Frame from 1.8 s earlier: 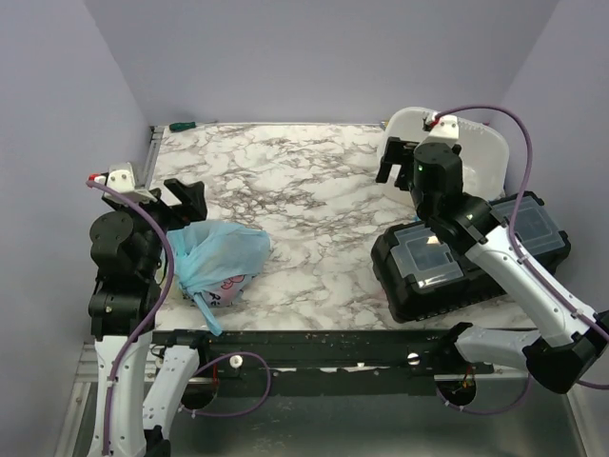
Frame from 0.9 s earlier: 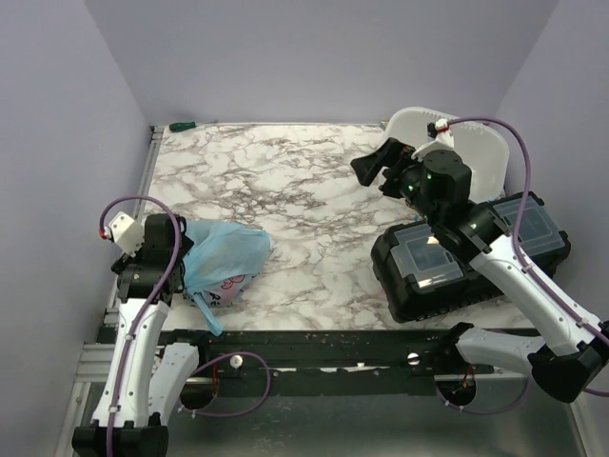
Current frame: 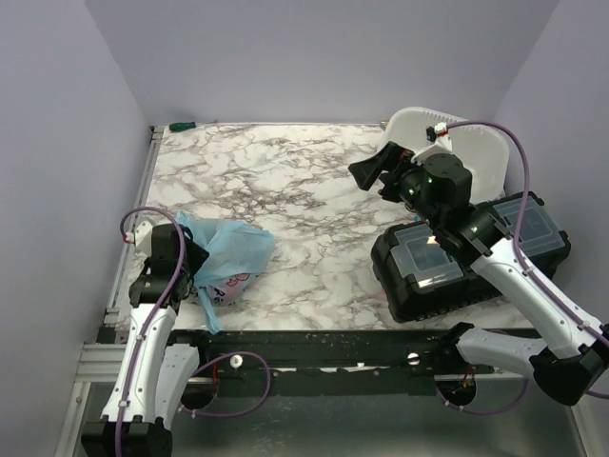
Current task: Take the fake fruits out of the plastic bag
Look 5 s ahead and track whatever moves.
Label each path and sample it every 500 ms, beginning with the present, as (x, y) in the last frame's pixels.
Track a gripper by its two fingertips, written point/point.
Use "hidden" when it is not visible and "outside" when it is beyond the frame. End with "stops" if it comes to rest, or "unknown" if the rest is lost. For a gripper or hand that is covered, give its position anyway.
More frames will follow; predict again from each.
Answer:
light blue plastic bag: (226, 259) (268, 257) (297, 255) stops
robot's left gripper: (188, 264)/(200, 249) (254, 237)/(262, 234) (276, 237)/(297, 240) (223, 228)/(254, 229) (207, 215)/(243, 217) (213, 221)/(247, 226) (232, 222)/(264, 232) (256, 234)/(280, 246) (267, 244)/(282, 252) (270, 248)/(278, 252) (258, 237)/(258, 237)
robot's right gripper: (352, 165)/(380, 175) (353, 168)/(381, 177) (327, 190)/(353, 195) (294, 221)/(320, 216) (272, 250)/(298, 238) (269, 262)/(295, 245) (291, 258)/(297, 254) (296, 258)/(296, 258) (293, 260)/(293, 260) (290, 263)/(290, 263) (298, 254)/(298, 254)

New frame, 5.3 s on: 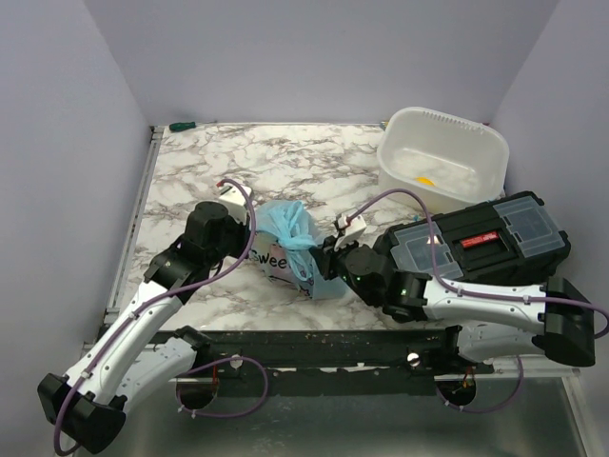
light blue plastic bag: (294, 249) (294, 250) (293, 251) (292, 251) (292, 253) (293, 256) (295, 257) (296, 255) (286, 251) (282, 249) (279, 244)
robot's left gripper: (249, 232)/(250, 232) (251, 233)/(251, 233) (251, 233)/(251, 233) (239, 225)/(239, 225) (253, 220)/(275, 233) (270, 217)/(290, 240) (270, 213)/(280, 224) (262, 211)/(263, 212) (229, 200)/(230, 200) stops
robot's right gripper: (310, 248)/(313, 247) (271, 249)/(294, 232) (282, 249)/(297, 240) (315, 240)/(316, 240) (307, 245)/(307, 245) (305, 245)/(305, 245) (306, 244)/(306, 244) (306, 245)/(306, 245) (310, 240)/(312, 239) (281, 234)/(310, 219) (283, 215)/(302, 210)

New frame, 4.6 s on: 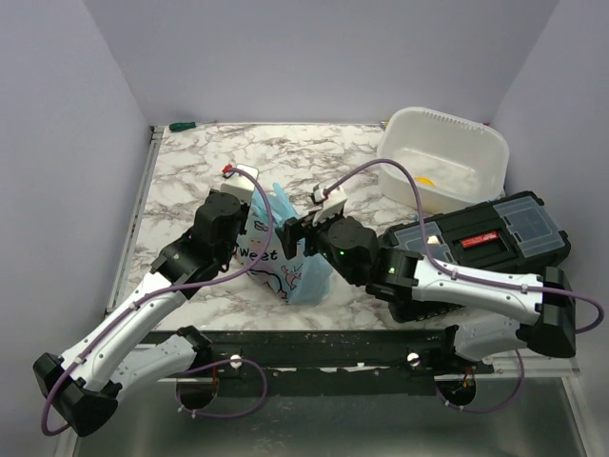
light blue plastic bag: (282, 248) (278, 243) (275, 238) (288, 239) (292, 242) (292, 242) (291, 242) (291, 242) (293, 242) (284, 232) (265, 211)
robot's left gripper: (233, 200)/(234, 200) (229, 201)/(230, 201) (221, 203)/(221, 203) (229, 238)/(234, 237) (215, 256)/(244, 258) (250, 219)/(280, 247) (259, 194)/(286, 220) (243, 220)/(276, 248) (261, 230)/(291, 260) (241, 217)/(244, 218) (199, 173)/(200, 173)
robot's right gripper: (276, 229)/(307, 214) (288, 212)/(302, 208) (296, 179)/(296, 179) (298, 173)/(298, 173) (293, 188)/(293, 188) (289, 189)/(289, 189) (290, 187)/(290, 187) (290, 187)/(290, 187) (290, 190)/(290, 190) (294, 191)/(294, 191) (275, 139)/(275, 139)

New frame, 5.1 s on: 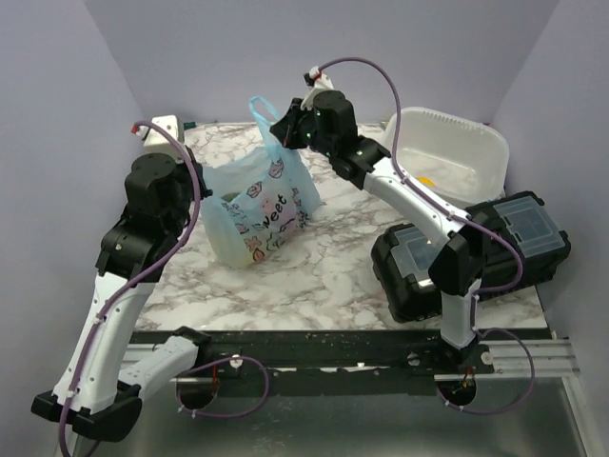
light blue plastic bag: (259, 203) (252, 215) (245, 228) (235, 234) (241, 240) (244, 242) stops
red fake fruit: hidden hidden hidden hidden (267, 247) hidden hidden hidden hidden hidden (288, 228)
robot's left gripper: (198, 165)/(198, 165) (235, 226)/(236, 226) (240, 252)/(240, 252) (239, 258)/(240, 259) (242, 260)/(242, 260) (256, 266)/(256, 266) stops
robot's right gripper: (270, 131)/(270, 131) (299, 198)/(311, 197) (275, 240)/(295, 227) (246, 246)/(253, 243) (290, 278)/(296, 275) (277, 263)/(286, 259) (250, 262)/(257, 258) (258, 249)/(285, 236) (266, 251)/(286, 241) (257, 246)/(278, 235) (265, 255)/(283, 242)

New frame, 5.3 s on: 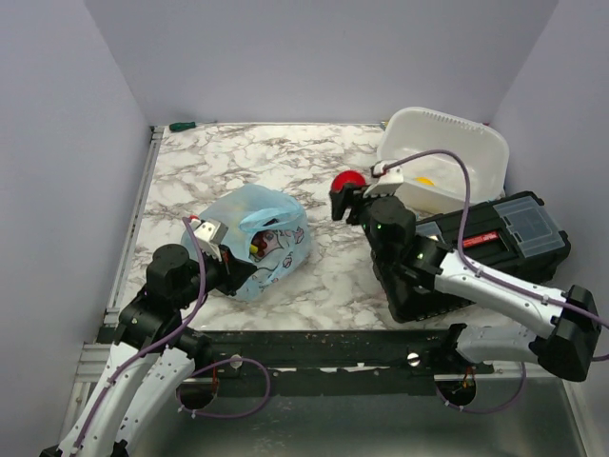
red fake fruit: (348, 185) (381, 170) (402, 163) (405, 164) (401, 161) stops
robot's left gripper: (256, 265)/(256, 266) (256, 265)/(256, 265) (256, 265)/(256, 265) (256, 265)/(256, 265) (256, 265)/(256, 265) (256, 265)/(257, 265) (255, 266)/(256, 266) (249, 285)/(249, 285) (245, 303)/(246, 303) stops
robot's right gripper: (334, 191)/(360, 189) (391, 143)/(414, 148) (401, 160)/(422, 163) (395, 167)/(419, 170) (395, 153)/(422, 157) (352, 142)/(377, 144) (294, 231)/(312, 221) (267, 270)/(276, 262) (257, 301)/(266, 293) (234, 271)/(249, 261) (229, 278)/(248, 264)

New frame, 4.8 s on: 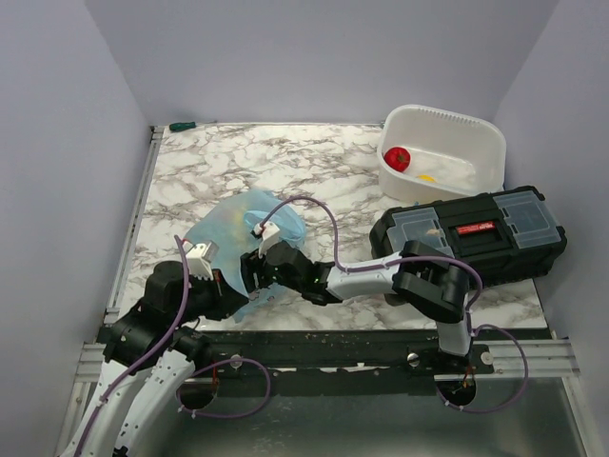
yellow fake lemon: hidden hidden hidden (252, 257) (268, 248) (314, 215) hidden hidden (417, 166) (419, 169) (426, 169)
robot's left gripper: (247, 298)/(248, 298) (247, 298)/(248, 298) (247, 299)/(247, 299) (237, 290)/(237, 290) (238, 291)/(239, 291) (235, 289)/(236, 289) stops
robot's right gripper: (235, 276)/(252, 265) (223, 279)/(239, 265) (236, 274)/(248, 264) (252, 270)/(266, 260) (262, 252)/(276, 243) (302, 228)/(319, 221) (394, 144)/(414, 147) (426, 143)/(442, 144) (414, 161)/(430, 160) (408, 167)/(430, 166) (406, 157)/(431, 157)

